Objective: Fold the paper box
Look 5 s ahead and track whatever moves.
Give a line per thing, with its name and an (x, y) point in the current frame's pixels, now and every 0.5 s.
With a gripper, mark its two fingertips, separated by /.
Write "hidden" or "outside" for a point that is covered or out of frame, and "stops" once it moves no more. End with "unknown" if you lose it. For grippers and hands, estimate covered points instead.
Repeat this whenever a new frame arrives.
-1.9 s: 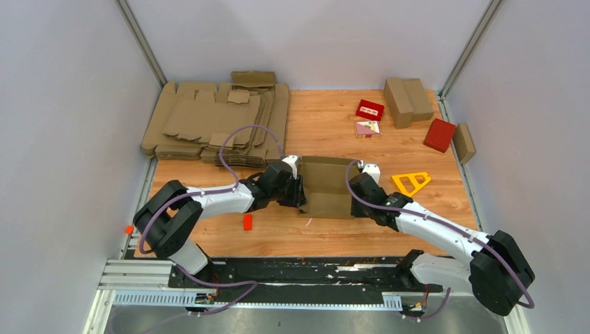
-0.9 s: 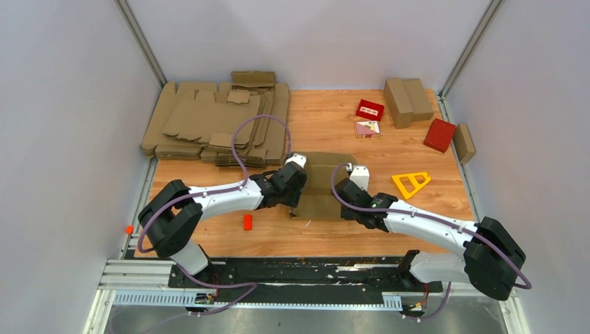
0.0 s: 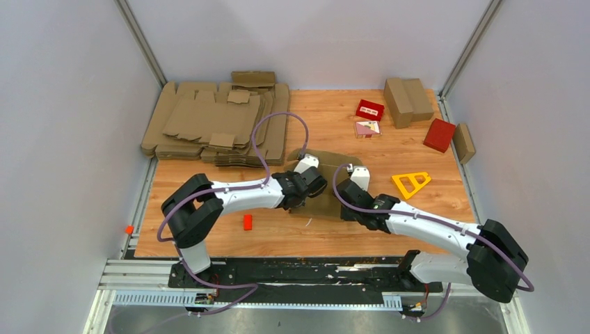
brown cardboard box: (323, 185) (319, 187) (322, 187) (321, 189) (321, 191) (318, 191) (317, 191) (313, 192) stops
robot's left gripper: (292, 193)/(292, 193) (288, 198)/(294, 201) (290, 196)/(303, 202) (286, 196)/(302, 203) (274, 195)/(292, 202) (275, 189)/(287, 193) (288, 191)/(290, 192) (275, 186)/(285, 190) (268, 184)/(280, 188) (279, 184)/(280, 185) (283, 183)/(283, 183)
robot's right gripper: (344, 210)/(346, 210) (345, 211)/(347, 211) (346, 211)/(348, 211) (339, 209)/(352, 208) (337, 202)/(364, 197) (342, 185)/(362, 182) (344, 182)/(351, 181) (341, 181)/(362, 178) (338, 173)/(350, 171) (336, 177)/(341, 176) (337, 180)/(339, 179)

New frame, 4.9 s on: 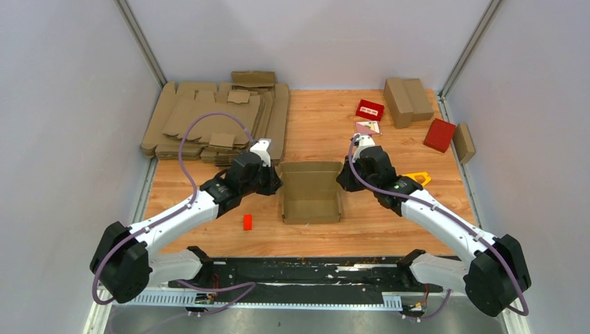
brown cardboard box: (311, 193) (317, 175) (319, 160) (320, 165) (323, 166) (323, 174) (324, 175) (324, 185) stops
robot's left gripper: (282, 183)/(282, 183) (289, 167)/(289, 167) (297, 151)/(297, 151) (297, 157)/(297, 157) (300, 158)/(300, 158) (303, 163)/(303, 163) (303, 163)/(303, 163) (300, 168)/(303, 169) (268, 189)/(287, 195) (263, 179)/(285, 184) (270, 181)/(289, 188)
robot's right gripper: (337, 179)/(339, 179) (343, 162)/(344, 162) (345, 150)/(346, 150) (345, 155)/(346, 155) (348, 161)/(349, 161) (339, 172)/(360, 171) (331, 171)/(357, 164) (316, 176)/(337, 167) (310, 196)/(331, 184) (310, 199)/(330, 187) (321, 171)/(345, 163)

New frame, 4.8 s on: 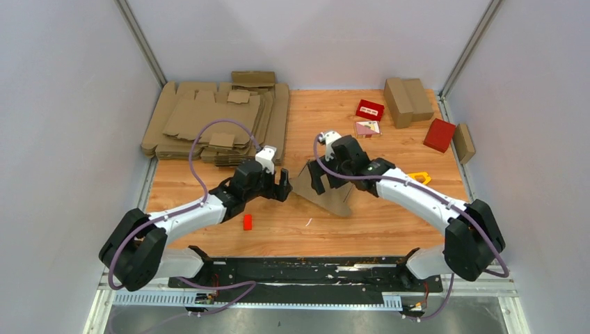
brown cardboard box: (324, 188) (324, 184) (325, 177) (318, 186) (311, 191) (308, 193) (308, 193) (309, 193) (311, 192) stops
robot's left gripper: (271, 180)/(291, 187) (266, 179)/(286, 185) (264, 179)/(283, 185) (289, 192)/(297, 196) (289, 188)/(299, 193) (271, 180)/(286, 186) (271, 177)/(288, 183) (281, 172)/(293, 175) (287, 172)/(296, 175) stops
robot's right gripper: (314, 185)/(337, 174) (334, 169)/(348, 169) (335, 174)/(338, 174) (328, 181)/(330, 182) (315, 191)/(317, 191) (318, 185)/(321, 185) (319, 177)/(325, 176) (315, 177)/(324, 176) (310, 174)/(318, 174) (300, 191)/(316, 186) (307, 202)/(322, 192)

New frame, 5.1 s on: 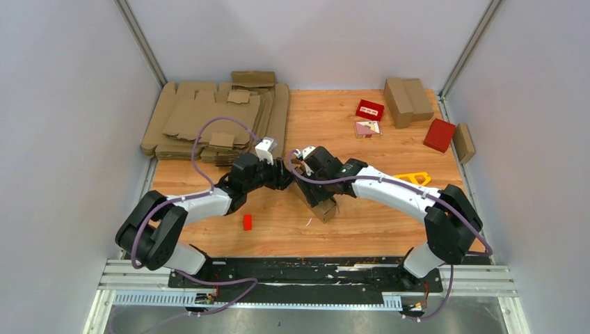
brown cardboard box: (316, 192) (315, 193) (316, 203) (314, 207) (313, 210) (313, 209) stops
robot's left gripper: (286, 173)/(296, 176) (274, 169)/(287, 173) (277, 166)/(291, 175) (285, 172)/(294, 179) (279, 173)/(291, 182) (288, 182)/(290, 184) (288, 184)/(288, 184) stops
robot's right gripper: (310, 200)/(325, 190) (316, 200)/(327, 192) (315, 215)/(324, 206) (314, 219)/(323, 209) (314, 219)/(323, 209) (314, 218)/(323, 208) (313, 218)/(323, 207) (315, 216)/(327, 203) (316, 215)/(326, 203) (315, 214)/(326, 204) (315, 214)/(329, 200)

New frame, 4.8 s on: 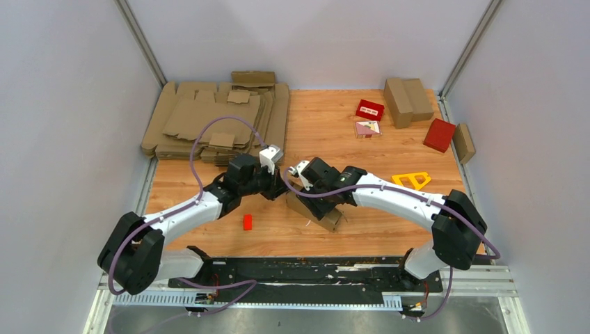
robot's right gripper: (316, 213)/(326, 203) (316, 212)/(337, 195) (340, 212)/(357, 207) (338, 208)/(349, 204) (341, 204)/(344, 203) (340, 204)/(342, 204) (342, 203)/(344, 203) (343, 204)/(346, 204) (339, 207)/(361, 208) (333, 192)/(349, 189) (334, 197)/(336, 196)

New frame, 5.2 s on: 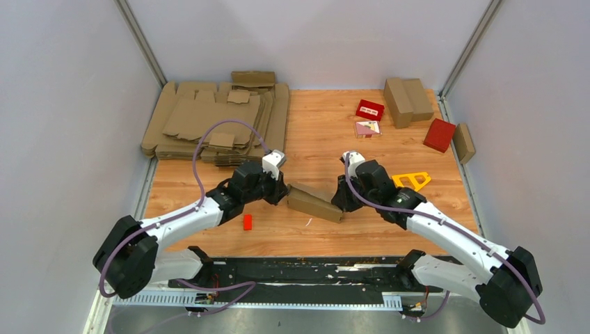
brown cardboard box: (315, 203) (315, 201) (315, 200) (314, 200) (314, 198) (313, 197) (313, 196) (312, 196) (312, 196) (330, 173) hidden
robot's left gripper: (289, 190)/(289, 190) (282, 184)/(291, 190) (292, 177)/(292, 177) (295, 184)/(295, 184) (295, 183)/(295, 183) (290, 184)/(290, 184) (290, 184)/(290, 184) (283, 187)/(283, 187) (280, 183)/(280, 183) stops
robot's right gripper: (333, 201)/(335, 200) (333, 203)/(334, 202) (332, 202)/(333, 202) (335, 201)/(336, 200) (343, 205)/(343, 204) (339, 202)/(340, 202) (339, 202)/(340, 202) (319, 198)/(341, 185) (306, 199)/(325, 181) (321, 177)/(328, 172) (392, 118)/(401, 117)

